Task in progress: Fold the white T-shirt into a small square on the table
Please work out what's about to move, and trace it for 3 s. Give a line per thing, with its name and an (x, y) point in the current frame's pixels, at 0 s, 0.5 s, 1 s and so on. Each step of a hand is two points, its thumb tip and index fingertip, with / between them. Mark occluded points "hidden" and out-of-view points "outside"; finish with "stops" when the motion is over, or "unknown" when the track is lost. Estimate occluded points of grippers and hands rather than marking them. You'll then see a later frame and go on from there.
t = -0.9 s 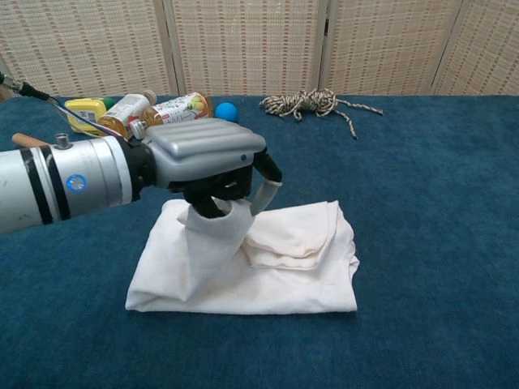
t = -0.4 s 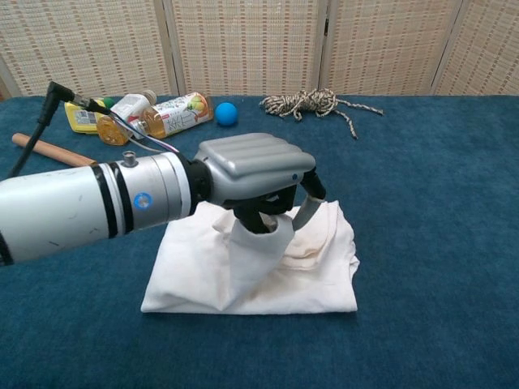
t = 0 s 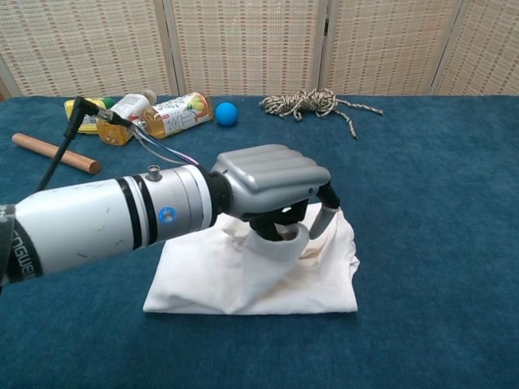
silver robot hand: (291, 244)/(312, 237) (301, 246)/(369, 172) (311, 223)/(375, 137) (272, 236)/(338, 159) (253, 241)/(314, 169) (288, 193)/(327, 117) (220, 168)/(249, 93)

